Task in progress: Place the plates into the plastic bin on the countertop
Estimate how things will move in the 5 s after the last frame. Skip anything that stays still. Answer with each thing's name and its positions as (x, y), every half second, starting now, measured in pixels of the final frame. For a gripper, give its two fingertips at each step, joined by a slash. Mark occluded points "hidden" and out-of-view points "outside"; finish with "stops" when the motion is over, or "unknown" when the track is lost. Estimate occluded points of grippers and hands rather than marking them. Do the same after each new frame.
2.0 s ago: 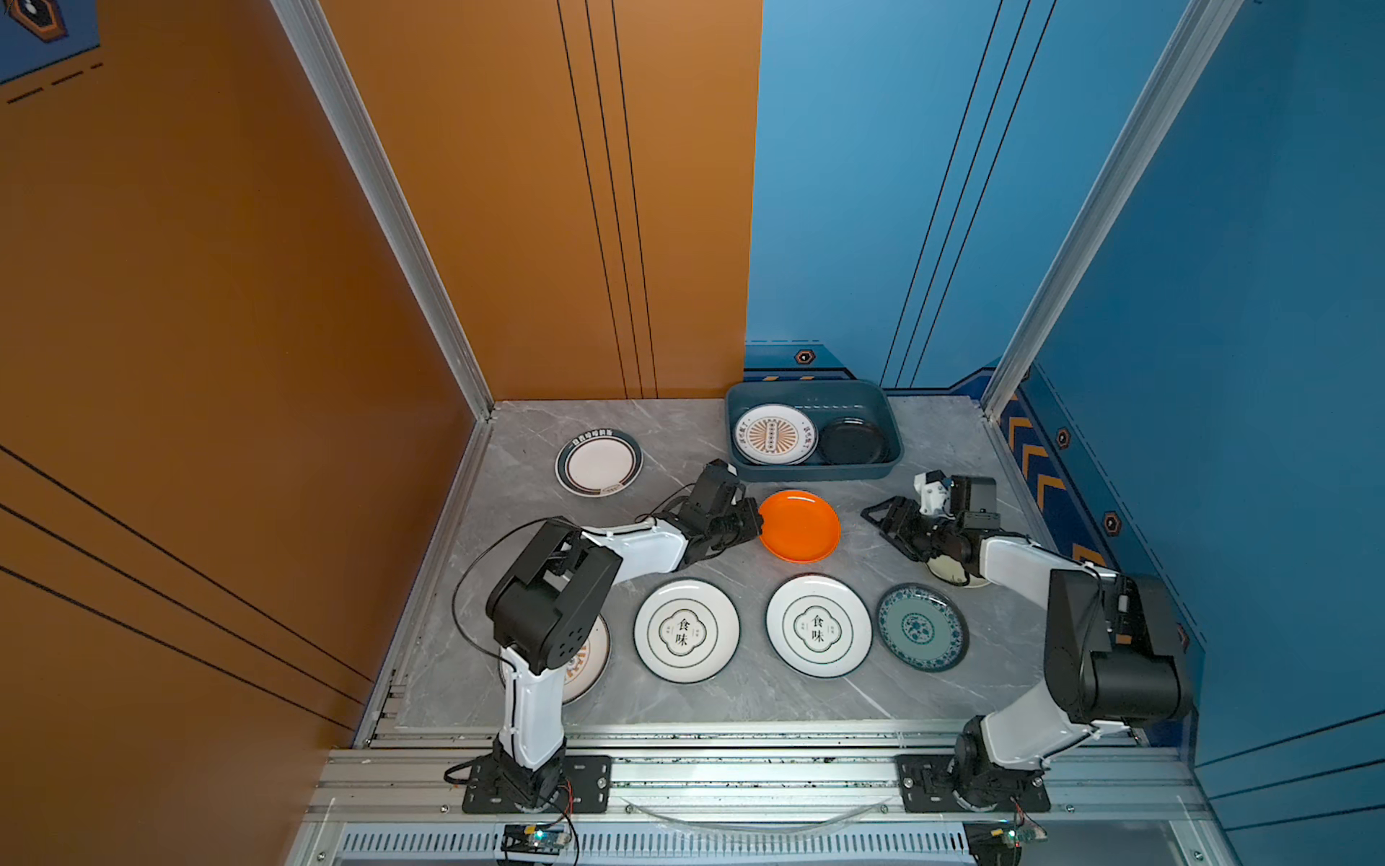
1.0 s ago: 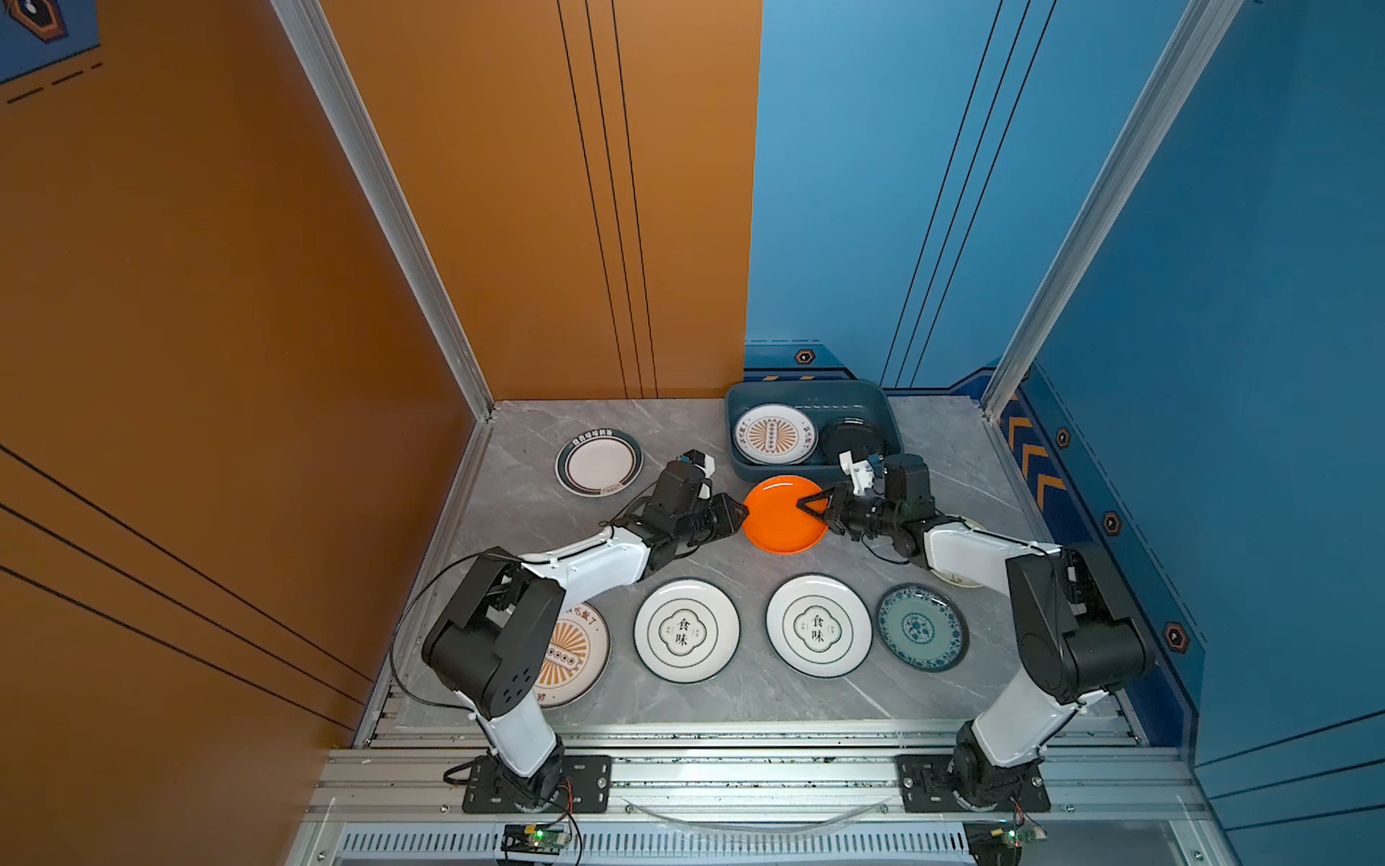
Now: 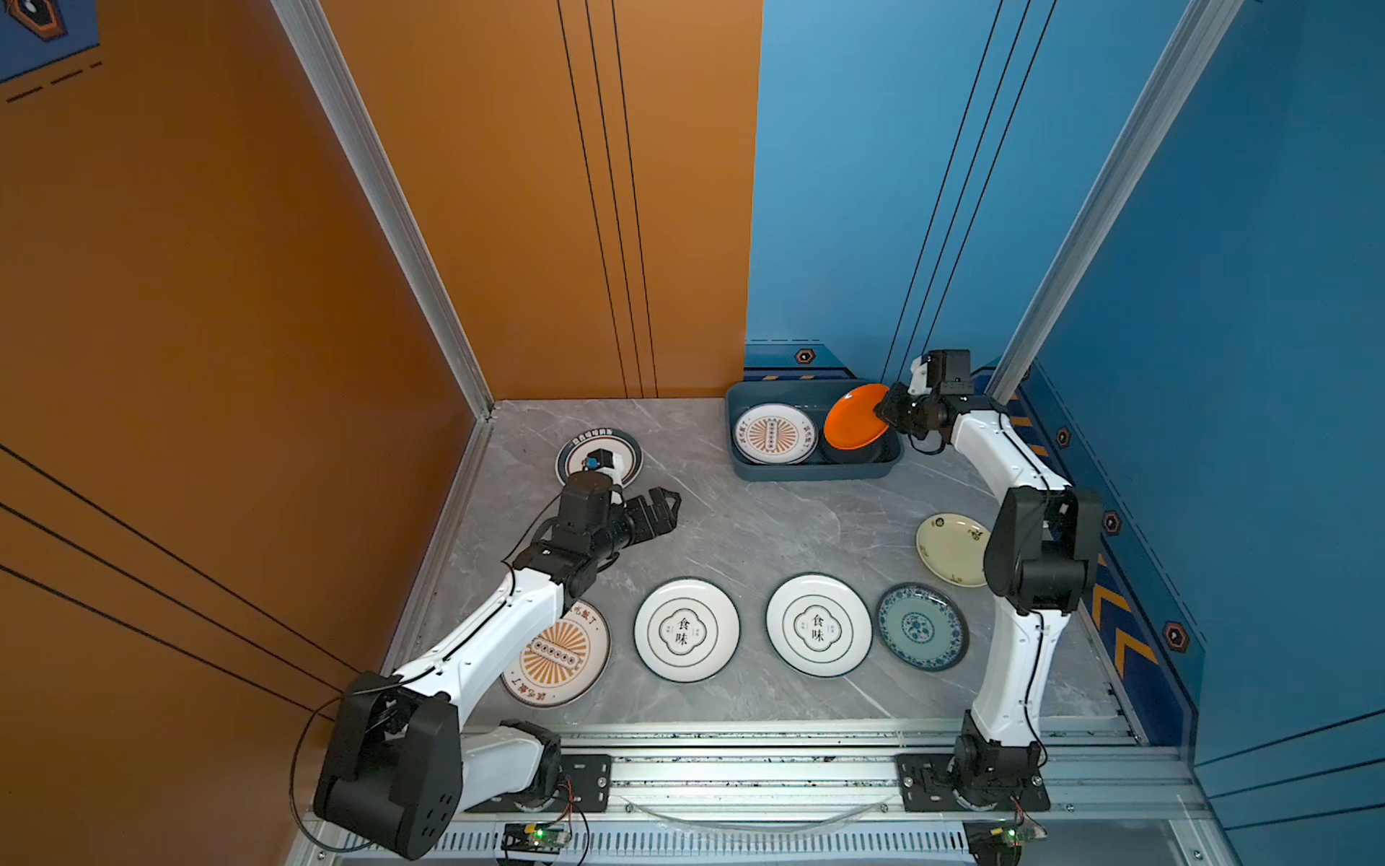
robot's left gripper: (635, 513)/(678, 498) (622, 517)/(664, 501) (623, 521)/(665, 504) (624, 521)/(665, 504) (624, 522)/(666, 506) (625, 523)/(667, 507) (624, 523)/(666, 507) (619, 528)/(661, 510) (564, 544)/(601, 511) (557, 520)/(588, 485) (567, 493)/(578, 479)
robot's right gripper: (877, 409)/(881, 411) (875, 422)/(878, 424) (874, 426)/(878, 428) (876, 434)/(886, 440) (876, 435)/(887, 443) (879, 436)/(894, 445) (885, 438)/(902, 446) (896, 438)/(916, 446) (878, 462)/(899, 470) (875, 481)/(896, 489) (879, 481)/(899, 490)

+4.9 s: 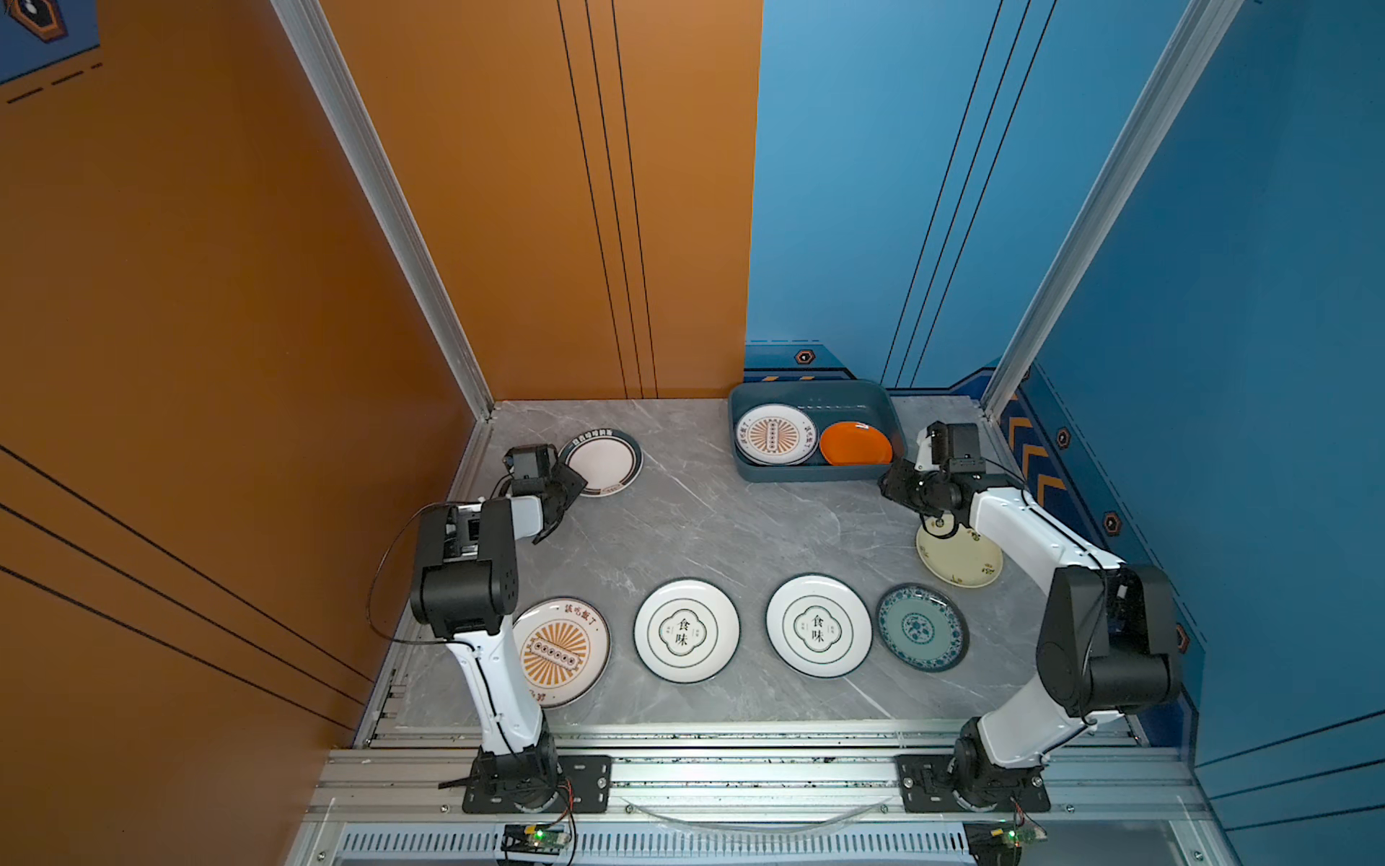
white plate with dark lettered rim: (599, 461) (603, 466) (612, 480) (625, 501) (656, 500) (678, 501) (685, 497) (722, 473) (803, 418) stops
robot's left gripper: (564, 495)/(580, 475) (572, 483)/(573, 482) (576, 498)/(577, 497) (586, 520)/(587, 519) (613, 511)/(614, 510) (637, 511)/(638, 510) (641, 507)/(642, 506) (633, 512)/(659, 490) (625, 517)/(660, 497) stops
robot's right gripper: (879, 482)/(900, 491) (876, 481)/(896, 491) (865, 485)/(884, 495) (803, 478)/(821, 490) (728, 495)/(742, 508) (707, 495)/(719, 508) (711, 497)/(712, 498) (740, 474)/(742, 475) (824, 424)/(826, 426) (830, 423)/(831, 425) (817, 430)/(818, 432)

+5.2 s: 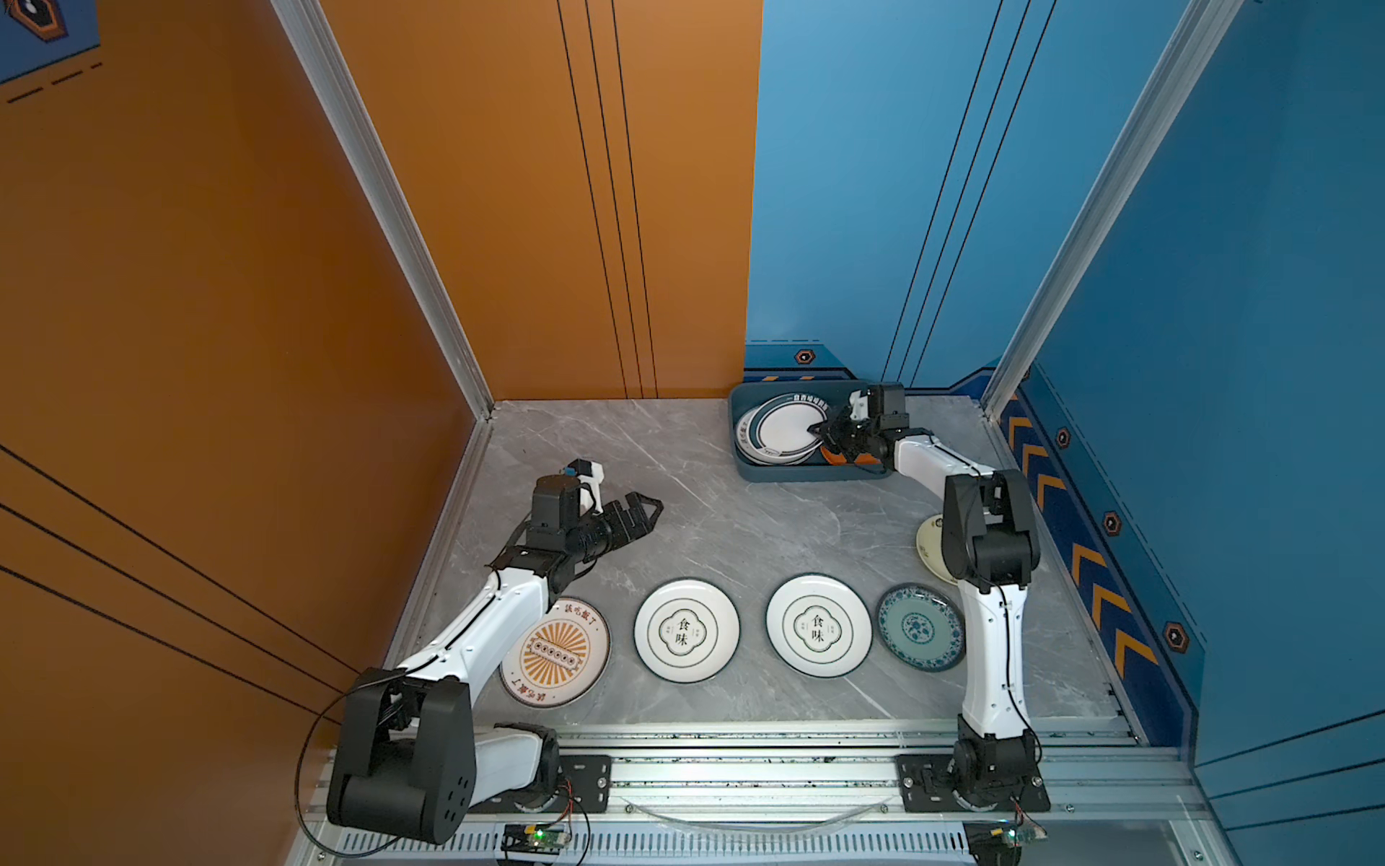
robot's left gripper: (625, 525)/(662, 506) (625, 527)/(662, 509) (626, 527)/(662, 509) (627, 529)/(663, 510) (627, 529)/(663, 510) (660, 533)/(699, 523) (754, 551)/(790, 560) (775, 567)/(796, 574) (775, 580)/(792, 586) (776, 591)/(791, 596) (780, 593)/(789, 597)
robot's right gripper: (811, 429)/(812, 431) (806, 428)/(808, 430) (803, 430)/(807, 436) (803, 426)/(815, 438) (808, 441)/(824, 452) (823, 434)/(843, 442) (865, 479)/(886, 489) (884, 498)/(904, 510) stops

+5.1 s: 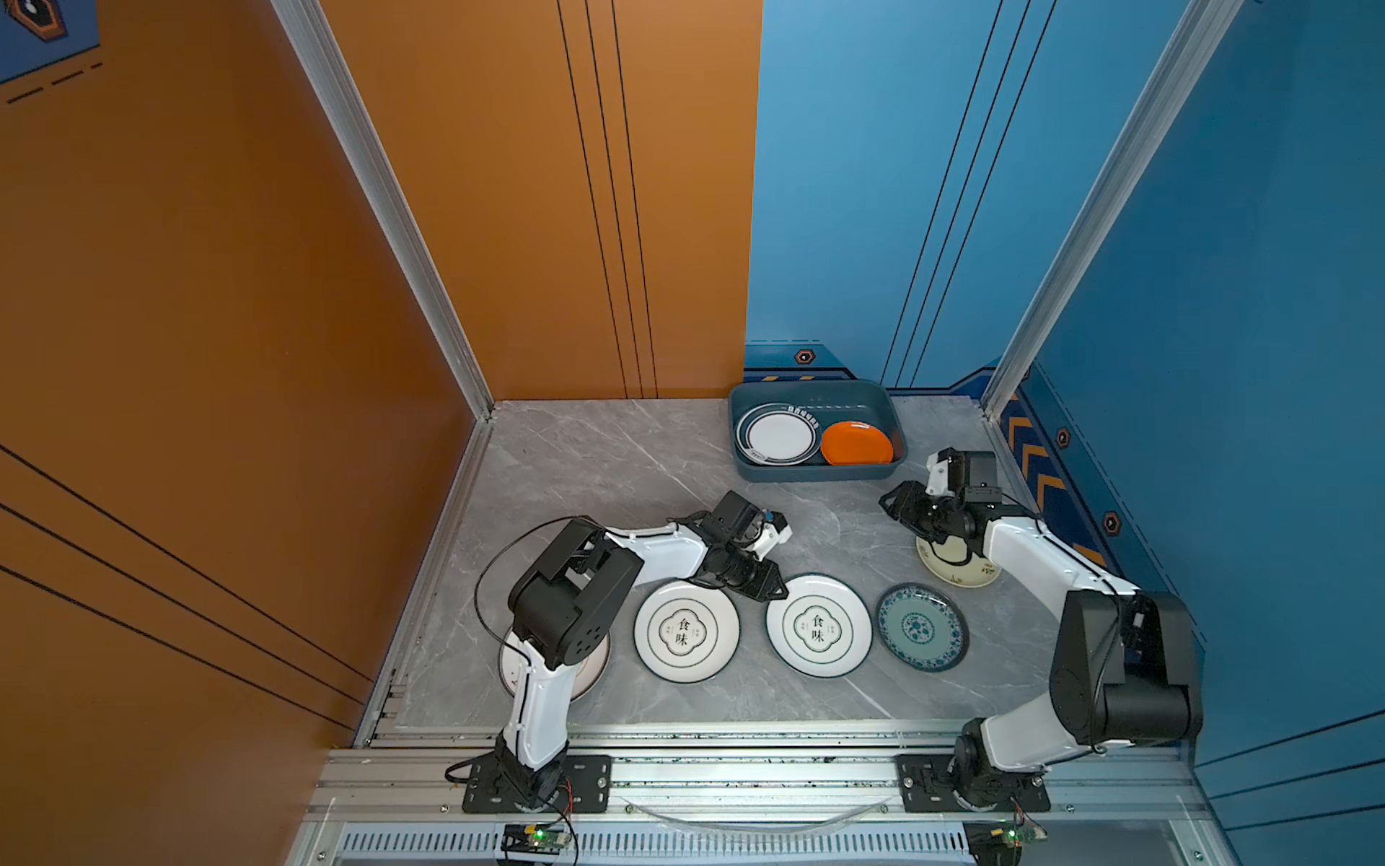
white plate with Chinese characters: (818, 624) (820, 626) (802, 612) (788, 588) (779, 560) (769, 545) (765, 540) (764, 533) (788, 479) (801, 436) (801, 424)
robot's left gripper: (780, 594)/(788, 597) (782, 592)/(784, 593) (772, 588)/(774, 589) (739, 542)/(740, 542) (735, 529)/(736, 529) (724, 517)/(725, 517) (721, 515)/(722, 515) (713, 515)/(721, 514) (684, 502)/(722, 504) (652, 520)/(692, 516) (652, 516)/(692, 512)
robot's right gripper: (881, 501)/(899, 514) (879, 503)/(898, 516) (878, 507)/(897, 520) (847, 508)/(863, 523) (818, 512)/(828, 526) (798, 521)/(806, 531) (780, 539)/(784, 544) (776, 536)/(777, 538) (810, 473)/(813, 474) (831, 420)/(833, 423) (812, 431)/(814, 434)

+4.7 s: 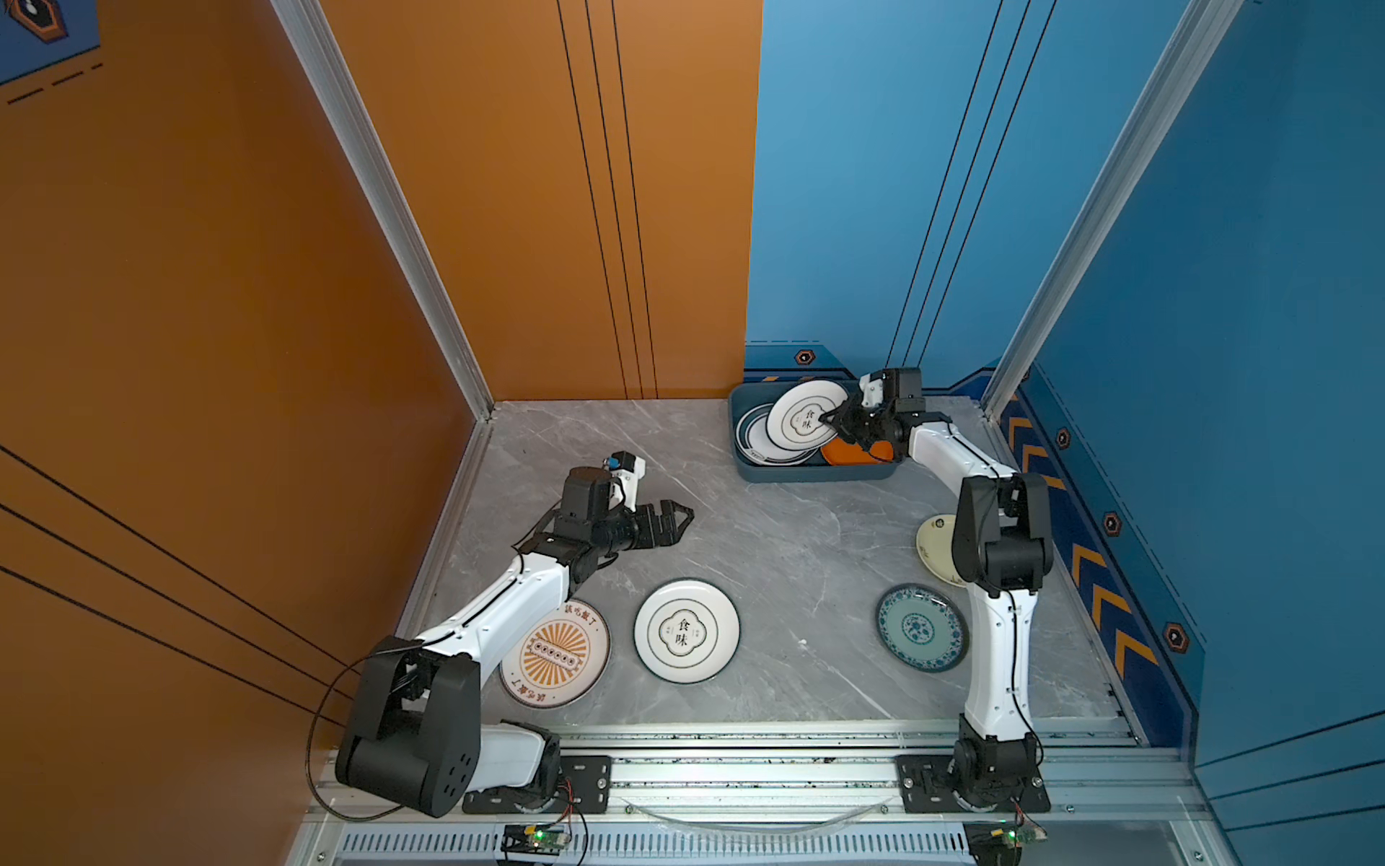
white plate with Chinese characters: (807, 416) (796, 431) (792, 433) (789, 435) (779, 433) stops
robot's right gripper: (821, 418)/(823, 420) (811, 433)/(814, 435) (806, 433)/(813, 441) (808, 436)/(821, 448) (806, 439)/(822, 450) (802, 439)/(818, 450) (787, 499)/(806, 504) (772, 593)/(793, 599) (742, 604)/(761, 611) (720, 616)/(732, 622) (721, 617)/(723, 618)

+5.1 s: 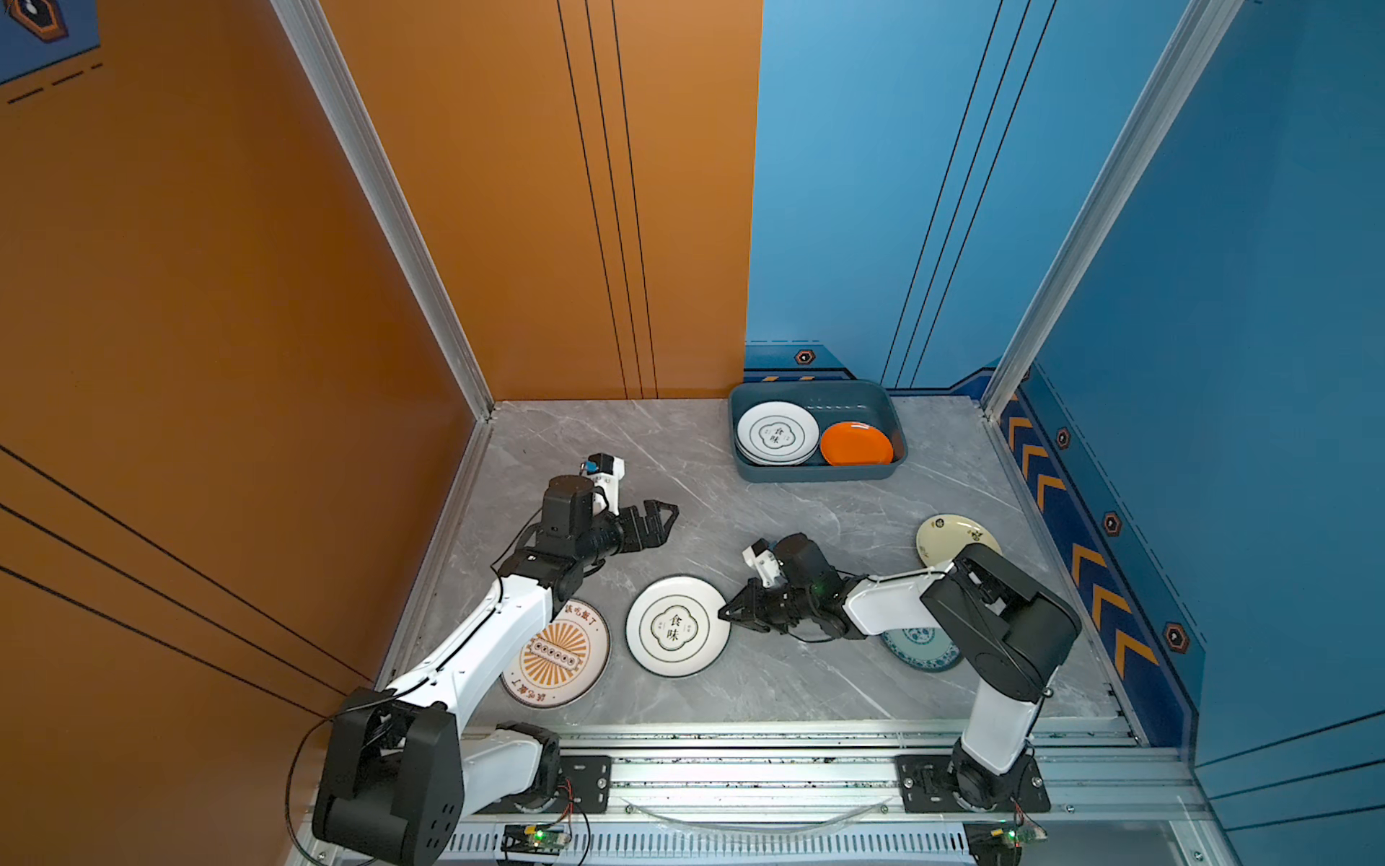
white plate with Chinese characters: (677, 626) (697, 587) (716, 547) (728, 521) (731, 515) (733, 509) (738, 503) (740, 506) (753, 495) (793, 456) (816, 424)
robot's left gripper: (634, 516)/(676, 510) (646, 524)/(685, 516) (680, 533)/(714, 529) (698, 533)/(708, 531) (707, 528)/(709, 528) (707, 525)/(709, 524) (715, 520)/(717, 520) (718, 530)/(727, 527) (715, 532)/(731, 528) (693, 520)/(725, 520) (662, 523)/(701, 522)
robot's right gripper: (721, 615)/(723, 616) (761, 575)/(762, 576) (772, 540)/(774, 540) (771, 520)/(772, 522) (770, 511)/(776, 517) (760, 506)/(765, 511) (754, 503)/(758, 509) (748, 509)/(749, 511) (761, 506)/(762, 508) (823, 450)/(825, 452) (824, 421)/(826, 423)

